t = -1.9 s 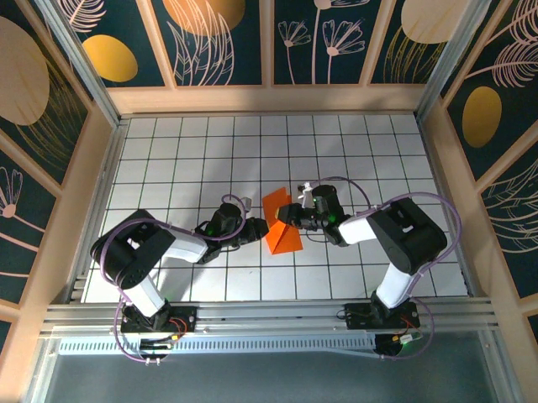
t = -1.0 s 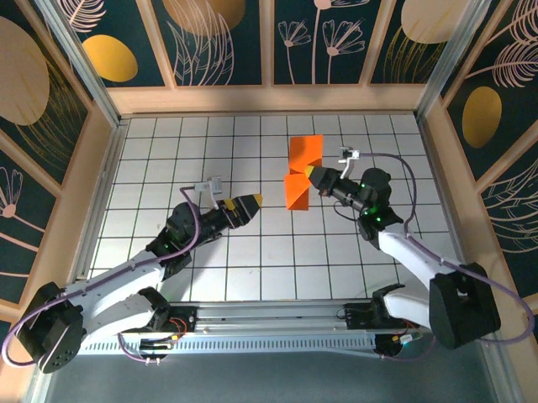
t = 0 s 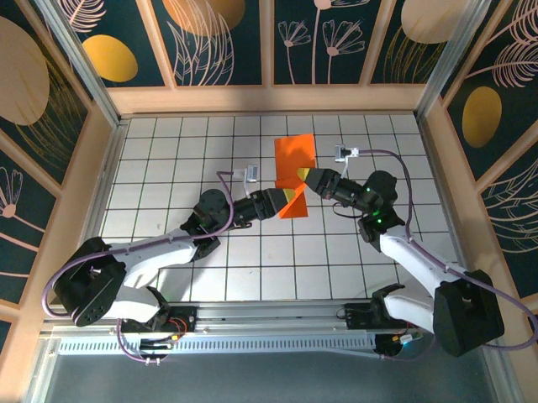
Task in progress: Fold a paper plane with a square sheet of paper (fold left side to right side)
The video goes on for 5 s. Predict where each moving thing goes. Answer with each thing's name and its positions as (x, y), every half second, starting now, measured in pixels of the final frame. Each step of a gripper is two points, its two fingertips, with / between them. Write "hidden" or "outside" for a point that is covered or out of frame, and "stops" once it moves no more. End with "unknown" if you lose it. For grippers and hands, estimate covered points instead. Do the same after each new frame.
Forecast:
orange folded paper: (294, 175) (295, 178) (284, 183) (267, 193) (253, 204) (265, 219) (278, 228) (282, 228) stops
robot's left gripper: (289, 192)/(293, 190) (286, 188)/(287, 188) (277, 190)/(277, 190) (265, 202)/(265, 202) (251, 214)/(252, 214) (269, 234)/(270, 234) (285, 232)/(295, 234) (289, 218)/(306, 219) (252, 219)/(267, 212) (245, 221)/(259, 212) (248, 226)/(261, 217)
robot's right gripper: (300, 169)/(300, 169) (299, 171)/(301, 170) (318, 163)/(337, 164) (341, 183)/(371, 189) (348, 194)/(378, 201) (347, 197)/(376, 204) (342, 197)/(371, 203) (335, 202)/(354, 205) (305, 221)/(305, 221) (294, 226)/(294, 226) (297, 232)/(297, 232)

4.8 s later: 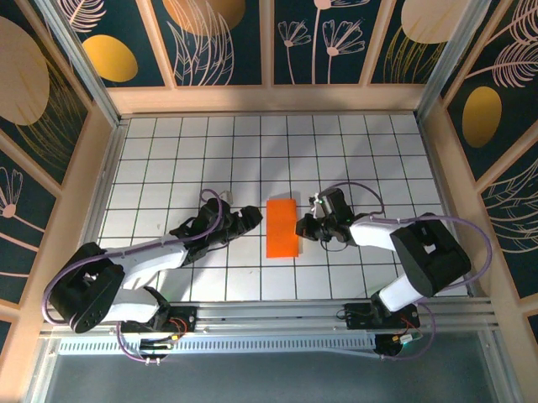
robot's left gripper: (245, 222)/(260, 213) (255, 225)/(266, 219) (263, 230)/(271, 226) (267, 230)/(274, 227) (267, 232)/(276, 229) (265, 231)/(274, 228) (267, 231)/(273, 229) (267, 229)/(269, 228) (268, 228)/(268, 228) stops
robot's right gripper: (296, 229)/(296, 229) (297, 231)/(297, 231) (297, 231)/(297, 231) (297, 231)/(297, 231) (297, 231)/(297, 231) (297, 231)/(297, 231) (297, 231)/(297, 231) (297, 231)/(297, 231) (297, 230)/(298, 230) (290, 223)/(305, 219) (276, 264)/(295, 248)

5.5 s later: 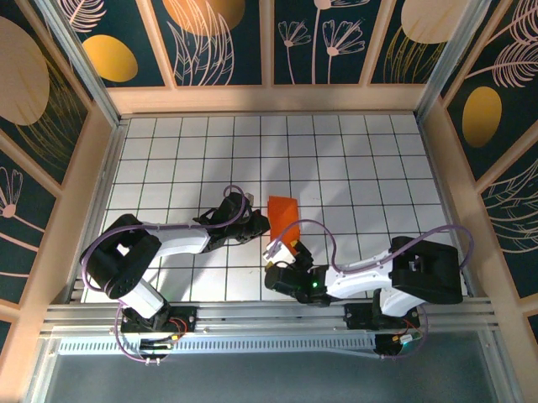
orange folded paper: (284, 225) (284, 225) (282, 226) (279, 229) (277, 234) stops
robot's left gripper: (270, 225)/(270, 224) (270, 225)/(270, 225) (263, 222)/(267, 219) (254, 217)/(257, 215) (271, 217)/(271, 217) (275, 223)/(275, 223) stops
robot's right gripper: (273, 259)/(291, 243) (272, 248)/(282, 238) (274, 244)/(274, 244) (271, 248)/(271, 248) (267, 254)/(267, 254) (270, 252)/(270, 252) (281, 247)/(281, 247) (286, 241)/(286, 241) stops

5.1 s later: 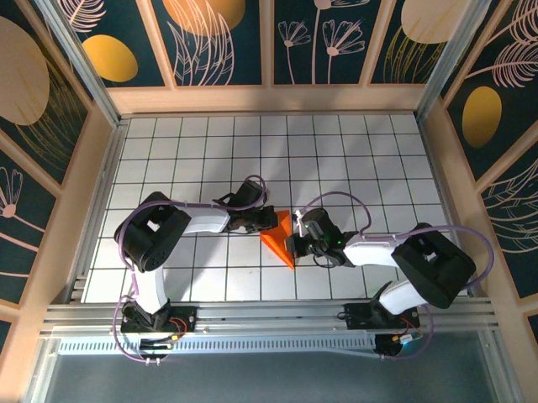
robot's left gripper: (277, 223)/(277, 223) (276, 221)/(278, 221) (266, 201)/(267, 201) (274, 232)/(274, 232) (278, 240)/(278, 240) (276, 242)/(276, 242) stops
robot's right gripper: (287, 241)/(287, 241) (286, 242)/(286, 242) (286, 242)/(286, 242) (285, 242)/(285, 242) (284, 242)/(285, 242) (284, 241)/(284, 241) (284, 241)/(284, 241) (283, 239)/(286, 238) (288, 235)/(289, 235) (279, 259)/(279, 259) (281, 263)/(282, 263)

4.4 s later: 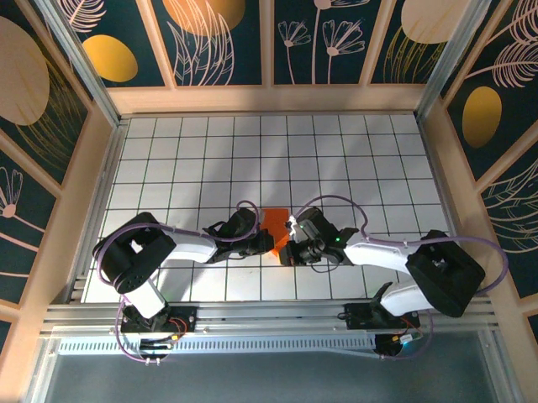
robot's right gripper: (279, 258)/(279, 258) (281, 262)/(281, 262) (282, 262)/(282, 262) (283, 263)/(283, 263) (286, 266)/(286, 266) (285, 260)/(285, 260) stops

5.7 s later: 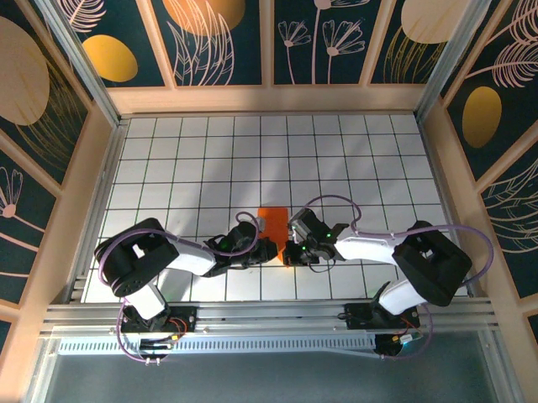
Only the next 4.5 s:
robot's left gripper: (278, 249)/(278, 249) (276, 246)/(276, 246) (260, 234)/(260, 234) (245, 229)/(245, 229) (267, 238)/(267, 238) (272, 240)/(272, 240) stops
robot's right gripper: (285, 259)/(285, 259) (285, 259)/(285, 259) (285, 259)/(285, 259) (285, 259)/(285, 259) (285, 259)/(285, 259) (285, 259)/(285, 259) (285, 259)/(285, 259) (279, 252)/(279, 252) (274, 253)/(274, 253) (274, 253)/(274, 253)

